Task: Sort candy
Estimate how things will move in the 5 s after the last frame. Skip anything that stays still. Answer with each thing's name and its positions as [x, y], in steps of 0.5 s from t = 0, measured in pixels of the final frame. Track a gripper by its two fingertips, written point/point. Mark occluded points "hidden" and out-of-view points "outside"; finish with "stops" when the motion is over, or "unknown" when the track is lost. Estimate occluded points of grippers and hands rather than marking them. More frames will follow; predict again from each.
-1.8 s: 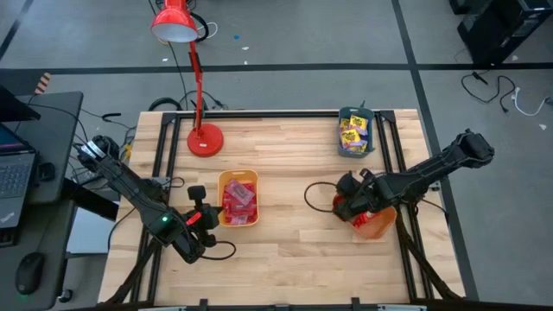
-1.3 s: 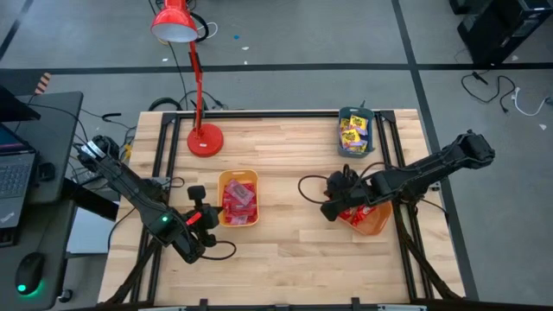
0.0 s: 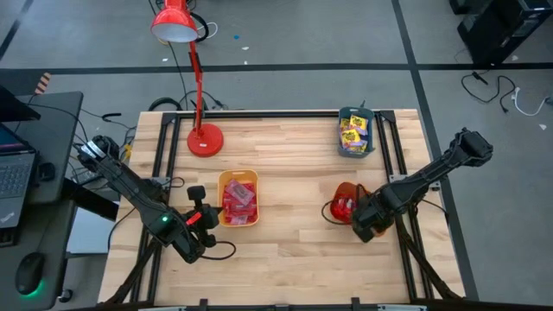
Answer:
orange bin of red candy: [359, 209] [360, 207] [362, 203] [361, 198] [354, 192] [348, 186] [342, 183] [338, 182] stops
robot's right gripper: [378, 232]/[378, 232] [388, 203]/[388, 203] [382, 191]/[382, 191] [369, 184]/[369, 184] [350, 178]/[350, 178] [337, 172]/[337, 172] [328, 172]/[328, 172] [321, 176]/[321, 176] [322, 184]/[322, 184] [340, 190]/[340, 190] [344, 197]/[344, 197]

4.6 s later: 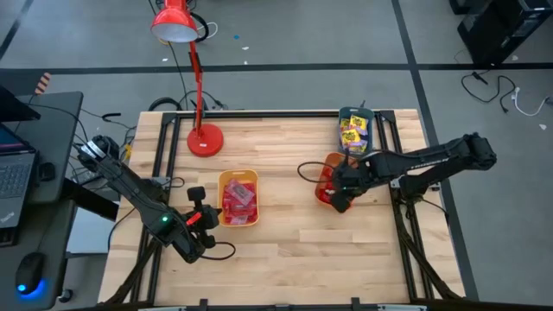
orange bin of red candy: [337, 181] [337, 181] [336, 181] [330, 183] [323, 189] [320, 193] stops
yellow bin of pink candy: [238, 198] [238, 198] [238, 198] [238, 198] [238, 198] [238, 198] [238, 198] [238, 198] [244, 196] [250, 194] [256, 193]
robot's left gripper: [221, 209]/[221, 209] [221, 209]/[221, 209] [221, 209]/[221, 209] [221, 209]/[221, 209] [221, 209]/[221, 209] [221, 209]/[221, 209] [206, 206]/[206, 206] [216, 204]/[216, 204] [224, 202]/[224, 202] [233, 199]/[233, 199] [236, 192]/[236, 192]
robot's right gripper: [341, 194]/[341, 194] [340, 194]/[340, 194] [324, 191]/[324, 191] [308, 198]/[308, 198] [305, 209]/[305, 209] [308, 219]/[308, 219] [315, 199]/[315, 199] [316, 194]/[316, 194] stops

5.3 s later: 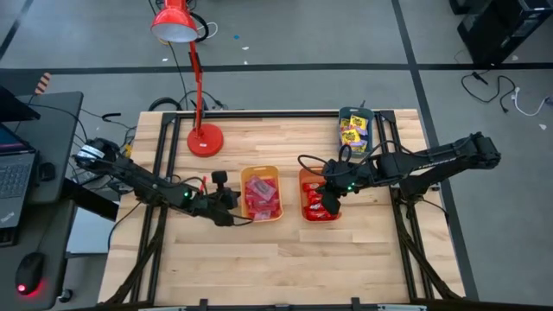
yellow bin of pink candy: [261, 194] [266, 194] [271, 194] [276, 194] [278, 194] [280, 194] [281, 194] [283, 194] stops
robot's left gripper: [242, 193]/[242, 193] [247, 190]/[247, 190] [250, 191]/[250, 191] [256, 193]/[256, 193] [259, 192]/[259, 192] [260, 192]/[260, 192] [262, 192]/[262, 192] [263, 193]/[263, 193] [259, 189]/[259, 189] [263, 200]/[263, 200] [268, 198]/[268, 198]
robot's right gripper: [316, 192]/[316, 192] [316, 191]/[316, 191] [316, 191]/[316, 191] [315, 190]/[315, 190] [315, 190]/[315, 190] [315, 190]/[315, 190] [315, 189]/[315, 189] [315, 188]/[315, 188] [315, 188]/[315, 188] [315, 186]/[315, 186] [315, 179]/[315, 179]

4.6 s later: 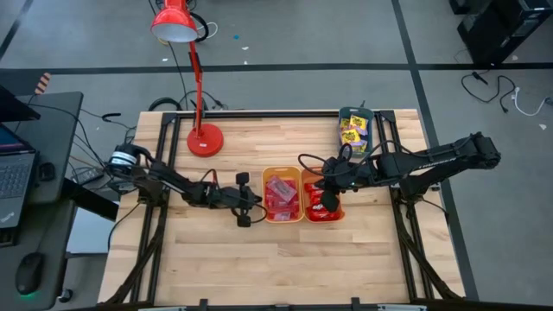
teal bin of yellow candy: [355, 132] [355, 132] [355, 132] [355, 132] [355, 133] [354, 134] [354, 136] [356, 141] [358, 148] [361, 154] [363, 161]
robot's right gripper: [315, 186]/[315, 186] [316, 176]/[316, 176] [339, 149]/[339, 149] [345, 142]/[345, 142] [347, 149]/[347, 149] [354, 156]/[354, 156] [357, 160]/[357, 160] [356, 165]/[356, 165] [357, 172]/[357, 172] [356, 177]/[356, 177] [356, 185]/[356, 185]

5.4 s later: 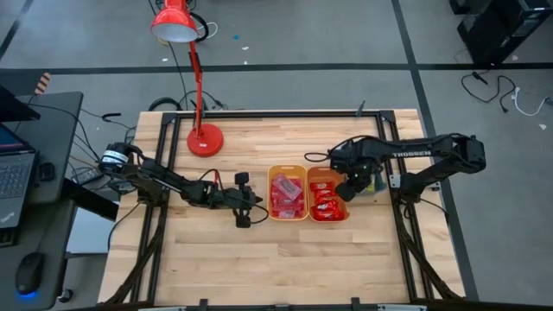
teal bin of yellow candy: [365, 168] [366, 177] [367, 186] [367, 189] stops
robot's right gripper: [356, 193]/[356, 193] [358, 202]/[358, 202] [356, 210]/[356, 210] [358, 214]/[358, 214] [355, 217]/[355, 217] [357, 218]/[357, 218] [358, 219]/[358, 219] [358, 202]/[358, 202] [356, 187]/[356, 187] [346, 211]/[346, 211] [345, 225]/[345, 225]

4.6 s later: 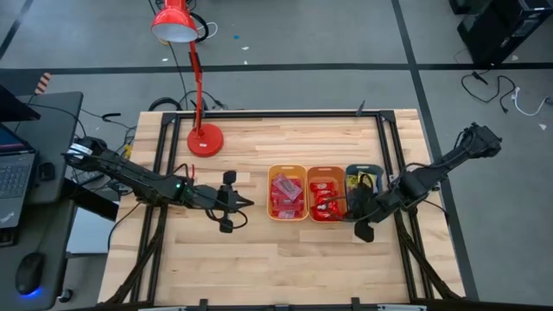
robot's left gripper: [254, 203]/[254, 203] [254, 202]/[254, 202] [254, 202]/[254, 202] [254, 201]/[254, 201] [254, 201]/[254, 201] [252, 202]/[252, 202] [250, 210]/[250, 210] [239, 192]/[239, 192] [208, 180]/[208, 180] [201, 182]/[201, 182] [205, 188]/[205, 188]
robot's right gripper: [344, 217]/[344, 217] [345, 225]/[345, 225] [344, 227]/[344, 227] [344, 226]/[344, 226] [343, 224]/[343, 224] [349, 222]/[349, 222] [343, 203]/[343, 203] [331, 179]/[331, 179] [350, 173]/[350, 173] [368, 169]/[368, 169] [365, 175]/[365, 175]

